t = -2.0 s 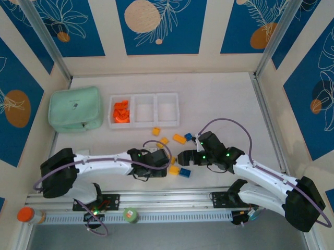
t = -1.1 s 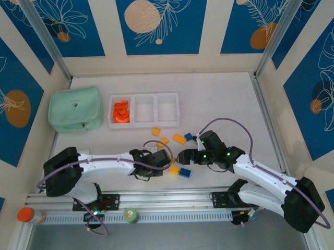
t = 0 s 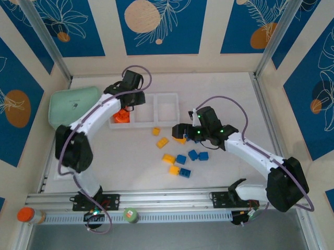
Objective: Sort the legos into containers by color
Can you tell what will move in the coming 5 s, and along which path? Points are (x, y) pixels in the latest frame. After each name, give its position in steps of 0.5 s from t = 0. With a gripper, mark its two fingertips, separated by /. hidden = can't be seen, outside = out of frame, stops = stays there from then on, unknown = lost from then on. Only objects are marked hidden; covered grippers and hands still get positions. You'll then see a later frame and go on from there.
square yellow lego brick: (156, 131) (156, 131) (156, 131) hidden hidden hidden hidden hidden hidden hidden (147, 113)
robot's left gripper: (135, 99)/(140, 98) (138, 105)/(145, 104) (137, 107)/(146, 107) (150, 136)/(162, 137) (150, 133)/(163, 135) (153, 131)/(160, 132) (153, 133)/(158, 134) (146, 129)/(151, 129) (135, 108)/(140, 107) (138, 105)/(146, 104) (139, 108)/(149, 107)
robot's right gripper: (174, 132)/(189, 133) (173, 128)/(188, 129) (177, 129)/(192, 130) (183, 144)/(198, 145) (183, 141)/(197, 143) (183, 141)/(197, 144) (183, 141)/(197, 143) (179, 136)/(193, 137) (172, 130)/(187, 132) (171, 128)/(185, 130) (174, 129)/(189, 130)

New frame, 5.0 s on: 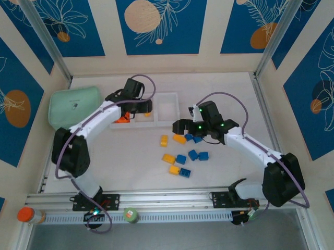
long yellow lego brick: (164, 141) (164, 141) hidden hidden hidden hidden hidden hidden (148, 107) stops
robot's left gripper: (139, 107)/(149, 107) (152, 140)/(165, 141) (156, 144)/(168, 145) (157, 144)/(162, 144) (157, 139)/(161, 140) (146, 113)/(150, 113) (140, 109)/(149, 109) (146, 120)/(156, 120) (156, 149)/(168, 151) (162, 157)/(174, 159) (163, 156)/(177, 158)
robot's right gripper: (174, 129)/(188, 130) (184, 142)/(199, 144) (186, 142)/(201, 145) (186, 141)/(200, 144) (184, 138)/(198, 141) (180, 133)/(194, 136) (179, 129)/(193, 132) (181, 132)/(195, 135) (188, 144)/(202, 146) (190, 147)/(204, 150) (190, 146)/(205, 149)

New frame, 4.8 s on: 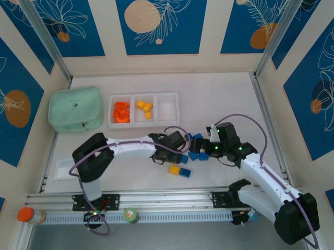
robot's left gripper: (163, 156)/(177, 158) (160, 157)/(174, 160) (159, 158)/(172, 161) (159, 156)/(171, 159) (153, 144)/(166, 146) (136, 108)/(148, 107) (137, 106)/(149, 106) (133, 106)/(147, 105) (128, 136)/(144, 136) (132, 148)/(149, 148) (131, 148)/(149, 147)
robot's right gripper: (190, 147)/(204, 149) (190, 146)/(205, 149) (190, 145)/(204, 148) (190, 146)/(204, 149) (189, 141)/(203, 144) (183, 130)/(197, 133) (182, 127)/(195, 130) (180, 128)/(195, 129) (172, 134)/(186, 130) (172, 137)/(182, 132) (172, 140)/(180, 134)

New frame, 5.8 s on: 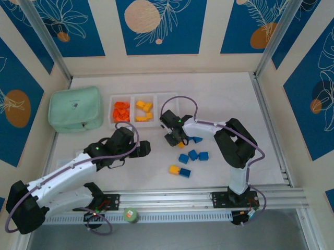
long yellow lego brick: (179, 143) (161, 128) (148, 112) (142, 111) stops
robot's left gripper: (130, 149)/(147, 147) (121, 148)/(139, 145) (114, 147)/(133, 143) (120, 147)/(139, 145) (143, 156)/(160, 158) (162, 166)/(178, 170) (167, 168)/(180, 171) (168, 168)/(178, 170) (169, 167)/(180, 170) (168, 167)/(177, 169) (142, 139)/(150, 139)
robot's right gripper: (173, 141)/(178, 137) (156, 126)/(161, 122) (139, 107)/(146, 104) (145, 109)/(156, 104) (177, 133)/(192, 131) (194, 149)/(210, 151) (194, 149)/(210, 152) (194, 149)/(210, 152) (193, 149)/(209, 152) (193, 148)/(208, 151) (182, 145)/(198, 146)

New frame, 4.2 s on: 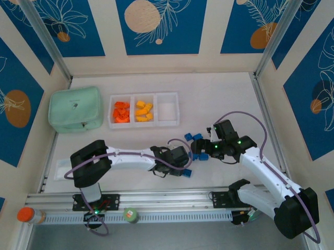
robot's left gripper: (170, 168)/(179, 170) (163, 161)/(171, 162) (132, 126)/(139, 126) (134, 113)/(141, 112) (137, 107)/(148, 107) (154, 127)/(167, 128) (173, 164)/(188, 168) (180, 169)/(196, 173) (181, 170)/(192, 174) (181, 168)/(189, 171) (159, 126)/(167, 127)
robot's right gripper: (193, 149)/(209, 152) (190, 145)/(206, 147) (175, 144)/(191, 144) (170, 138)/(186, 138) (173, 135)/(189, 135) (192, 138)/(208, 141) (201, 140)/(216, 147) (203, 140)/(217, 148) (202, 139)/(215, 147) (201, 139)/(214, 147) (192, 138)/(206, 144)

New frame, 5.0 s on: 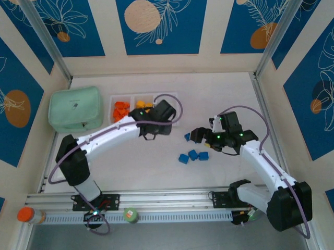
robot's left gripper: (159, 127)/(167, 128) (158, 106)/(166, 107) (160, 101)/(171, 102) (146, 121)/(161, 122) (132, 141)/(149, 142) (129, 144)/(147, 144) (126, 145)/(144, 145) (125, 145)/(143, 145) (121, 142)/(139, 141) (119, 135)/(138, 132) (121, 132)/(139, 129)
robot's right gripper: (192, 138)/(206, 144) (187, 134)/(202, 139) (181, 137)/(198, 139) (176, 149)/(193, 146) (173, 156)/(185, 151) (175, 161)/(185, 154) (181, 167)/(189, 161) (183, 164)/(187, 162) (171, 139)/(176, 137) (163, 108)/(168, 107) (167, 110)/(178, 108)

